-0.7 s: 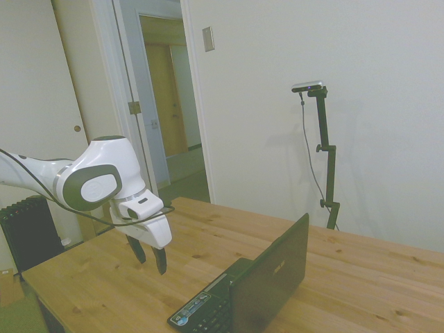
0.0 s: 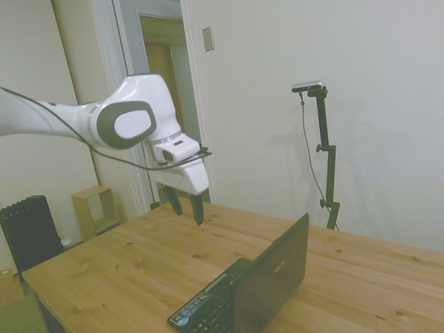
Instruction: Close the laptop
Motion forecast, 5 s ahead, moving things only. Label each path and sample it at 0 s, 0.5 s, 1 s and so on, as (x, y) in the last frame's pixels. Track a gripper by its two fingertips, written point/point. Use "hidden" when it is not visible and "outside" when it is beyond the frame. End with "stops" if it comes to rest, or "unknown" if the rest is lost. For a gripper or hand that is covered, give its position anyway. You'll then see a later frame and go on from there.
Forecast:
black laptop: (250, 290) (250, 290) (250, 290) (250, 290) (250, 290) (250, 290) (250, 290) (247, 288) (244, 286) (237, 291) (233, 297)
gripper: (199, 221)/(180, 212) (234, 193)/(214, 184) (285, 231)/(254, 212) (363, 309)/(318, 271) (339, 282)/(302, 256) (328, 294)/(296, 269) (315, 285)/(300, 274) (297, 275)/(294, 273) (271, 255)/(271, 255) (236, 246)/(236, 246) (225, 251)/(225, 251)

